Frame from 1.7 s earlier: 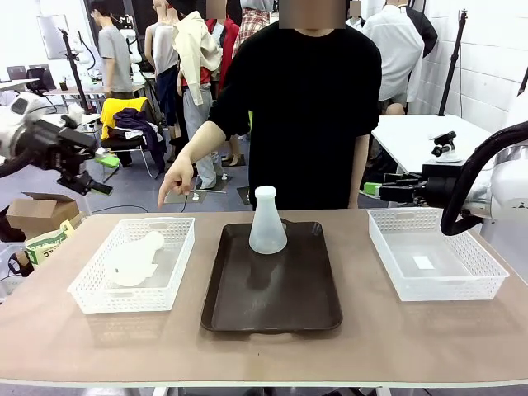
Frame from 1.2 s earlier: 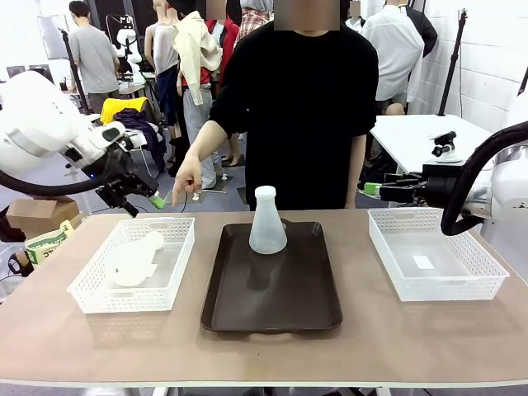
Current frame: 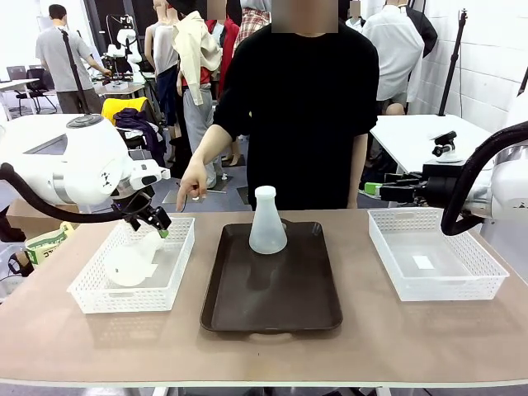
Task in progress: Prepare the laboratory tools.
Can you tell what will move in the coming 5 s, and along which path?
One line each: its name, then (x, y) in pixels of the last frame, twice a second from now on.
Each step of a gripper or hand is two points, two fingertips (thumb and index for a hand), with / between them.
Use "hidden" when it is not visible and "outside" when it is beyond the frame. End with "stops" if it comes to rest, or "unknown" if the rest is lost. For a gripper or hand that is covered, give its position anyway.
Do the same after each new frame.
large translucent conical flask: (132, 260) (132, 260) (131, 260) (131, 260) (130, 260) (130, 260) (130, 260) (126, 253) (120, 244) (123, 231) (124, 227)
hand on the left: (203, 196)/(178, 211) (213, 194)/(196, 201) (232, 202)/(223, 203) (248, 212)/(243, 218) (248, 214)/(245, 222) (248, 214)/(245, 222) (248, 214)/(245, 222) (249, 214)/(246, 222) (252, 213)/(249, 221) (258, 208)/(254, 217) (261, 207)/(256, 216)
hand on the right: (347, 211)/(351, 219) (348, 212)/(351, 220) (348, 212)/(351, 220) (348, 212)/(351, 220) (347, 212)/(350, 220) (347, 212)/(350, 220) (347, 212)/(350, 220) (349, 211)/(352, 220) (349, 207)/(354, 214) (328, 176)/(326, 185) (303, 193)/(303, 218)
robot's left gripper: (165, 236)/(139, 229) (169, 241)/(143, 235) (168, 246)/(146, 241) (164, 247)/(148, 243) (164, 247)/(147, 244) (164, 247)/(147, 244) (164, 247)/(147, 244) (161, 237)/(145, 233) (149, 217)/(131, 213) (152, 200)/(135, 197) (150, 192)/(133, 190)

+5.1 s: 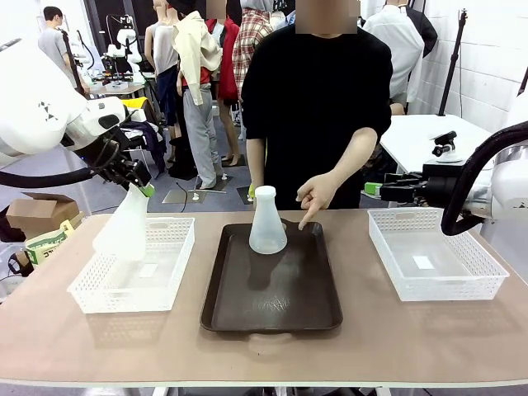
large translucent conical flask: (124, 227) (125, 227) (146, 204) (170, 207) (196, 217) (221, 227) (260, 237) (279, 243) (280, 256) (277, 264) (276, 264)
hand on the left: (261, 207)/(257, 216) (260, 208)/(256, 217) (255, 210)/(252, 218) (253, 211)/(249, 219) (251, 212)/(247, 220) (249, 213)/(245, 221) (248, 213)/(244, 221) (248, 213)/(245, 221) (249, 213)/(246, 222) (247, 214)/(244, 222) (241, 216)/(238, 224)
hand on the right: (298, 199)/(299, 229) (299, 196)/(299, 226) (300, 193)/(301, 224) (301, 192)/(302, 223) (301, 192)/(302, 222) (302, 191)/(303, 221) (303, 190)/(303, 219) (312, 182)/(313, 209) (337, 193)/(340, 206) (348, 208)/(352, 215) (343, 213)/(346, 221)
robot's left gripper: (150, 194)/(134, 191) (151, 195)/(135, 192) (167, 171)/(154, 167) (193, 139)/(190, 133) (230, 189)/(233, 176) (236, 193)/(238, 181) (265, 209)/(267, 193) (284, 226)/(284, 207) (286, 236)/(284, 219) (284, 242)/(282, 226) (278, 246)/(274, 225)

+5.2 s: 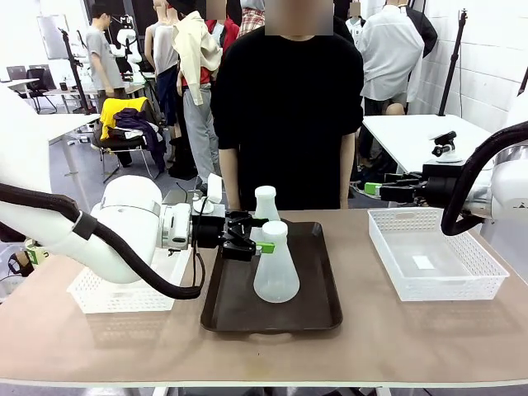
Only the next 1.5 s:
robot's left gripper: (274, 248)/(269, 224) (262, 253)/(258, 228) stops

